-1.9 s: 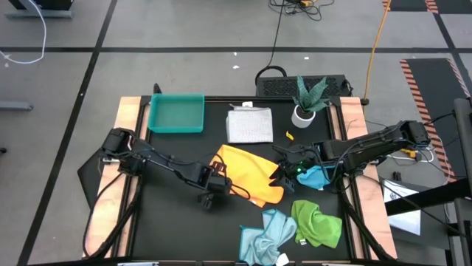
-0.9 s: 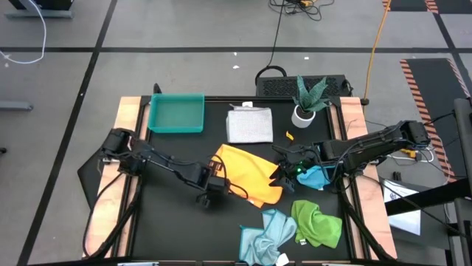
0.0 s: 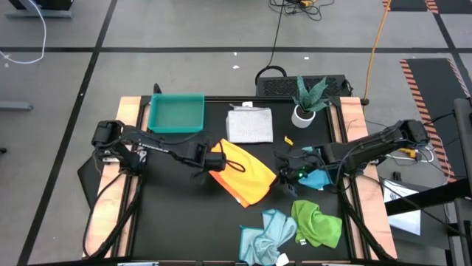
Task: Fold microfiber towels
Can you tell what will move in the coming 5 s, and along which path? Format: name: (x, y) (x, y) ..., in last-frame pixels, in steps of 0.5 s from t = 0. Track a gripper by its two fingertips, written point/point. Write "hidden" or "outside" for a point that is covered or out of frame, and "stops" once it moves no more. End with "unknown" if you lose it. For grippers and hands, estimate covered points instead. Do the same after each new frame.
orange microfiber towel: (241, 172) (240, 172) (240, 172) (239, 172) (239, 172) (239, 172) (238, 172) (236, 172) (234, 171) stops
robot's left gripper: (209, 160)/(209, 160) (210, 161)/(210, 161) (209, 163)/(208, 164) (209, 163)/(208, 164) (209, 163)/(209, 164) (209, 162)/(208, 164) (209, 162)/(208, 164) (205, 147)/(205, 148) (201, 152)/(201, 153) (199, 155)/(198, 159) (191, 153)/(189, 160)
robot's right gripper: (270, 189)/(270, 188) (266, 191)/(266, 191) (262, 202)/(261, 199) (254, 203)/(253, 195) (255, 209)/(253, 201) (254, 207)/(253, 199) (246, 201)/(246, 201) (239, 191)/(239, 191) (236, 201)/(236, 201) (235, 209)/(234, 204) (238, 208)/(237, 200)

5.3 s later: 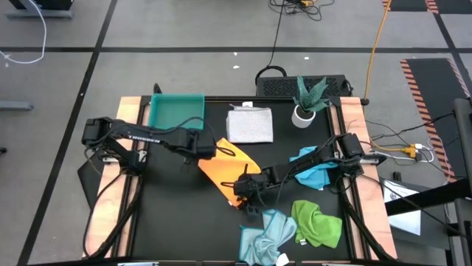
robot's left gripper: (197, 150)/(195, 158) (203, 145)/(203, 153) (211, 141)/(214, 147) (213, 150)/(216, 155) (215, 145)/(219, 149) (218, 148)/(223, 151) (219, 152)/(223, 154) (221, 148)/(221, 148) (215, 140)/(215, 140) (213, 135)/(215, 137) (209, 140)/(211, 142)
robot's right gripper: (238, 208)/(237, 202) (236, 208)/(235, 202) (240, 201)/(240, 195) (242, 190)/(244, 185) (253, 150)/(256, 145) (272, 123)/(275, 118) (278, 119)/(281, 114) (278, 120)/(281, 114) (278, 119)/(280, 113) (277, 121)/(280, 115) (263, 146)/(264, 143)

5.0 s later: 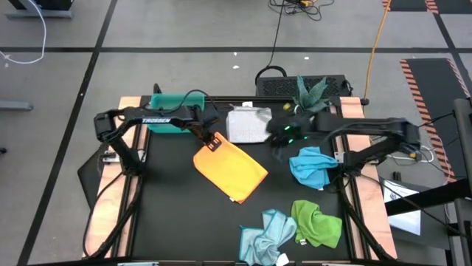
orange microfiber towel: (229, 168) (229, 168) (231, 169) (240, 173) (242, 175) stops
robot's left gripper: (209, 140)/(211, 142) (208, 129)/(209, 132) (209, 131)/(210, 134) (218, 145)/(220, 147) (224, 162)/(226, 164) (218, 169)/(219, 171) (217, 167)/(219, 170) (213, 158)/(215, 160) (213, 157)/(215, 159) (213, 158)/(215, 160) (214, 161)/(215, 163)
robot's right gripper: (263, 146)/(264, 143) (236, 181)/(236, 181) (239, 195)/(239, 195) (268, 194)/(268, 194) (266, 186)/(266, 186) (266, 181)/(266, 181) (269, 176)/(269, 176) (271, 163)/(274, 159) (271, 162)/(274, 158) (265, 163)/(268, 159) (269, 162)/(269, 162)

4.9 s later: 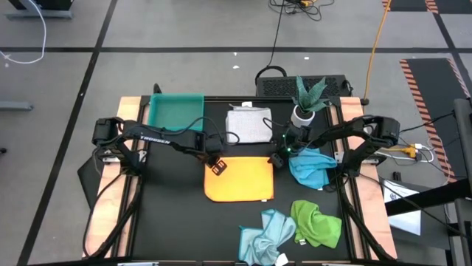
orange microfiber towel: (239, 179) (243, 175) (243, 174) (234, 173) (225, 173) (218, 174) (217, 174) (217, 174) (216, 174) stops
robot's left gripper: (213, 160)/(215, 162) (214, 167)/(216, 170) (208, 161)/(210, 163) (189, 158)/(191, 160) (186, 162)/(188, 165) (185, 163)/(187, 166) (185, 164)/(187, 167) (193, 178)/(194, 181) (191, 174)/(193, 175) (190, 174)/(192, 176) (197, 177)/(199, 178)
robot's right gripper: (267, 162)/(268, 161) (274, 161)/(274, 161) (265, 160)/(265, 160) (242, 157)/(242, 157) (209, 161)/(209, 161) (200, 172)/(200, 172) (195, 172)/(197, 167) (213, 174)/(213, 167) (220, 174)/(220, 166) (227, 177)/(228, 169) (231, 182)/(232, 175)

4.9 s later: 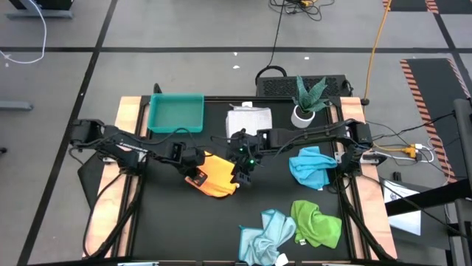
orange microfiber towel: (213, 174) (212, 174) (207, 174) (204, 174) (204, 174) (200, 179) (198, 182) (198, 182) (205, 173) (214, 171) (215, 172)
robot's left gripper: (197, 177)/(199, 179) (197, 176)/(198, 176) (187, 173)/(187, 173) (184, 173)/(184, 173) (183, 173)/(183, 173) (180, 182)/(180, 182) (179, 187)/(179, 188) (183, 185)/(184, 185) (185, 182)/(186, 182) (199, 180)/(199, 181) (198, 189)/(198, 190)
robot's right gripper: (231, 182)/(232, 175) (231, 182)/(232, 175) (232, 181)/(233, 174) (223, 182)/(223, 178) (222, 192)/(222, 192) (233, 182)/(233, 182) (219, 174)/(219, 174) (213, 183)/(213, 183) (227, 172)/(227, 172) (234, 163)/(234, 163) (235, 163)/(235, 163)

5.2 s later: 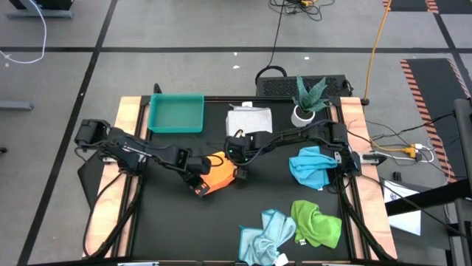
orange microfiber towel: (215, 173) (214, 173) (214, 173) (213, 173) (212, 174) (212, 174) (212, 174) (214, 175) (218, 177) (234, 179) (235, 179)
robot's left gripper: (200, 188)/(200, 189) (197, 184)/(197, 184) (193, 182)/(197, 188) (196, 174)/(204, 179) (194, 154)/(202, 159) (194, 153)/(202, 158) (194, 153)/(202, 158) (194, 154)/(202, 158) (194, 154)/(202, 158) (194, 154)/(202, 159) (200, 158)/(207, 164)
robot's right gripper: (236, 164)/(236, 164) (235, 160)/(235, 160) (234, 155)/(234, 155) (231, 160)/(231, 160) (233, 171)/(233, 171) (224, 179)/(224, 179) (225, 170)/(225, 170) (228, 173)/(228, 173) (241, 177)/(241, 177) (253, 176)/(253, 176) (243, 168)/(244, 166)

